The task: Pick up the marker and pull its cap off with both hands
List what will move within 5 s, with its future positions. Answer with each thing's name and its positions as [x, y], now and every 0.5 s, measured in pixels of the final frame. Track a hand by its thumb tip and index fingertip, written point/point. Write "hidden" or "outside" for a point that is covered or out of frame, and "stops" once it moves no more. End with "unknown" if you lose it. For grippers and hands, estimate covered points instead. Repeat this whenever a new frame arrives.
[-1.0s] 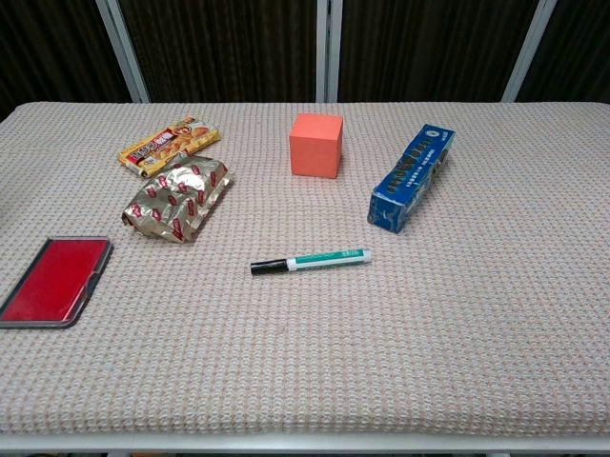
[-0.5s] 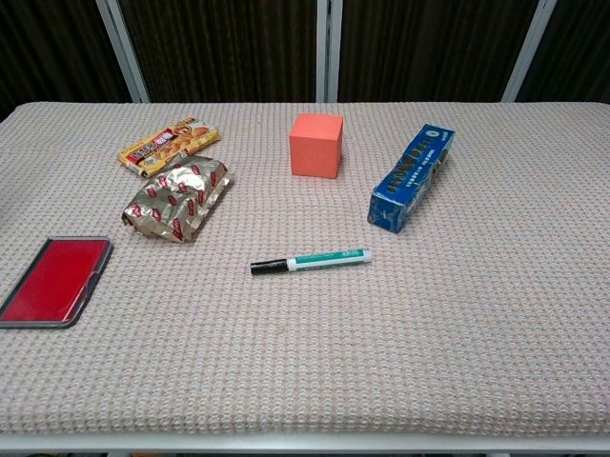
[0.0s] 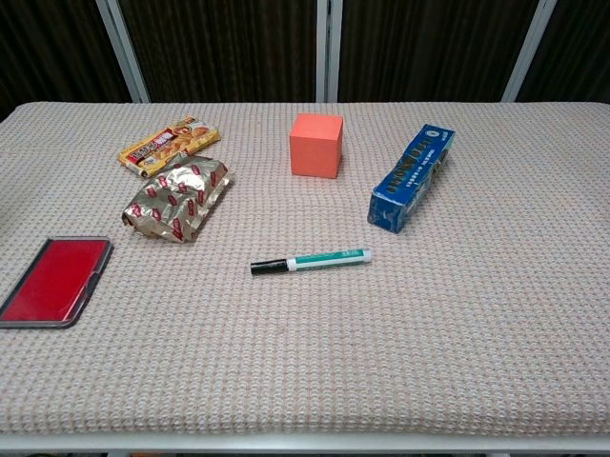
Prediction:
green and white marker: [322, 260] [322, 260] [322, 260] [322, 260] [322, 260] [322, 260] [322, 263] [326, 242] [350, 172] [367, 128] [347, 130]
black marker cap: [270, 268] [270, 268] [270, 268] [270, 268] [270, 268] [270, 268] [271, 273] [273, 250] [294, 175] [309, 129] [290, 130]
left robot hand: outside outside outside outside outside outside outside outside outside [72, 130]/[82, 73] [177, 155]/[187, 102]
right robot hand: outside [496, 221]/[452, 160] [424, 258]/[389, 216] [363, 250]/[340, 227] [347, 263]/[327, 242] [347, 272]/[327, 251] [345, 270]/[330, 254] [347, 249]/[334, 234] [373, 183]/[359, 164] [391, 141]/[377, 121] [370, 143]/[357, 124]

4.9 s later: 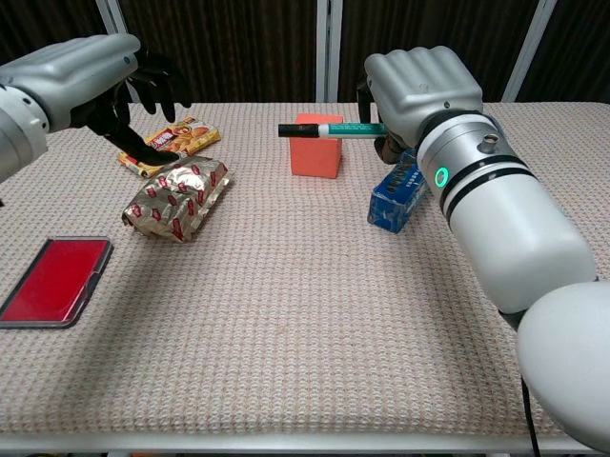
green and white marker: [356, 130] [312, 130] [274, 123] [264, 129] [264, 131] [265, 131] [264, 131] [282, 121] [328, 129] [363, 188] [367, 230]
black marker cap: [298, 130] [254, 128] [218, 121] [208, 128] [207, 129] [209, 129] [208, 129] [196, 125] [176, 161] [193, 208] [194, 238]
left robot hand: [175, 157]/[187, 104] [181, 145]/[189, 97] [188, 148]/[197, 103] [193, 152]/[200, 115] [201, 145]/[205, 116] [206, 141]/[207, 119] [207, 139]/[205, 121] [196, 135]/[192, 117] [177, 172]/[172, 154] [194, 219]/[190, 201] [179, 225]/[184, 194]
right robot hand: [379, 143]/[366, 124] [334, 144]/[322, 124] [298, 136]/[287, 117] [287, 143]/[276, 123] [287, 144]/[275, 125] [287, 144]/[275, 125] [286, 144]/[274, 125] [308, 135]/[296, 116] [356, 145]/[345, 124] [395, 201]/[378, 181] [391, 232]/[368, 187]

